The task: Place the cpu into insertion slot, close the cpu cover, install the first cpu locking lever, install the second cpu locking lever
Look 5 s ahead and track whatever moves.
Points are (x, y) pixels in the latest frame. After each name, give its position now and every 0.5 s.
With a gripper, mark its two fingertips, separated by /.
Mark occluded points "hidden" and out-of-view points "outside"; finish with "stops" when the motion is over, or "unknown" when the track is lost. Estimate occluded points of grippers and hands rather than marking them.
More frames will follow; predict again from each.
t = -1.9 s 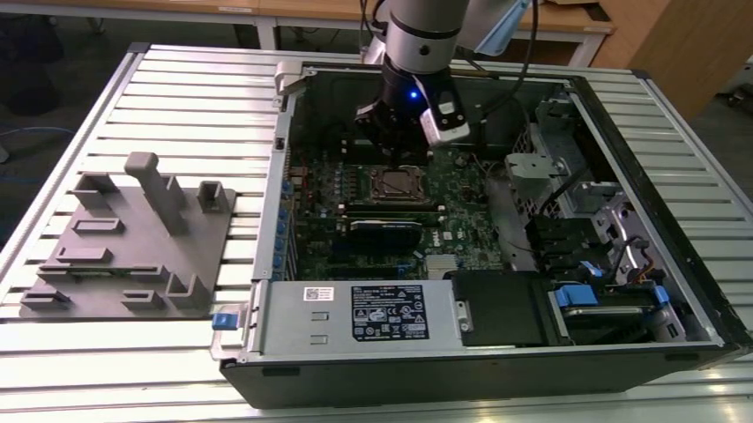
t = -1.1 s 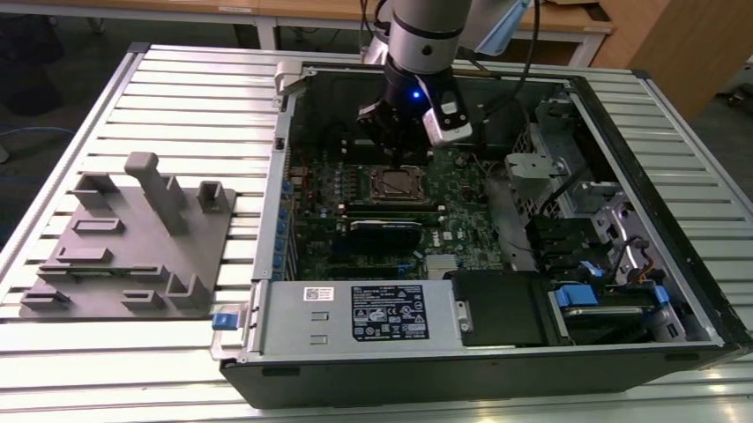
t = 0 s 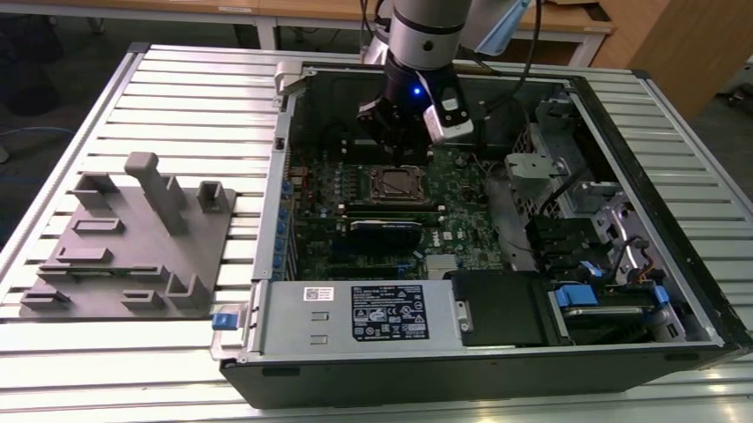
gripper: (396, 167)/(396, 167) (396, 166)/(396, 166) (396, 166)/(396, 166) (396, 165)/(396, 165) (396, 164)/(396, 164) (396, 165)/(396, 165) (397, 167)/(397, 167) (397, 171)/(397, 171) (398, 177)/(398, 177) (399, 182)/(399, 182) (399, 185)/(399, 185)

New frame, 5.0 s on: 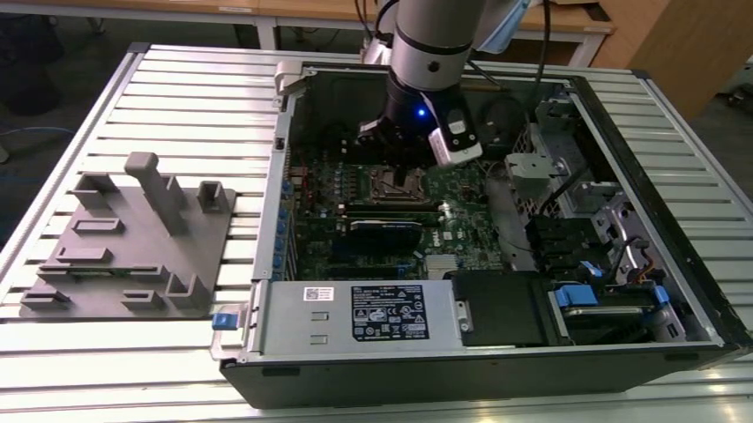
gripper: (399, 185)/(399, 185) (399, 186)/(399, 186) (399, 186)/(399, 186) (398, 187)/(398, 187) (396, 188)/(396, 188) (395, 191)/(395, 191) (394, 191)/(394, 191) (390, 192)/(390, 192) (388, 196)/(388, 196) stops

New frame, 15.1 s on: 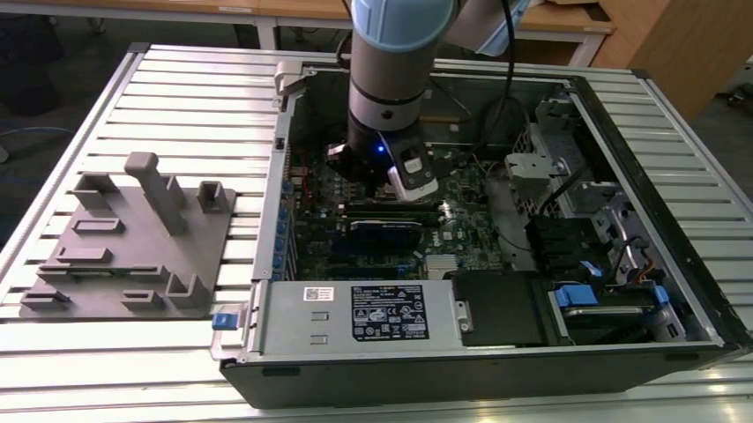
gripper: (371, 196)/(371, 196) (371, 196)/(371, 196) (372, 196)/(372, 196) (379, 196)/(379, 196) (380, 194)/(380, 194) (380, 192)/(380, 191) (380, 190)/(380, 190) (382, 189)/(382, 189) (387, 189)/(387, 189) (392, 188)/(392, 188) (395, 188)/(395, 188)

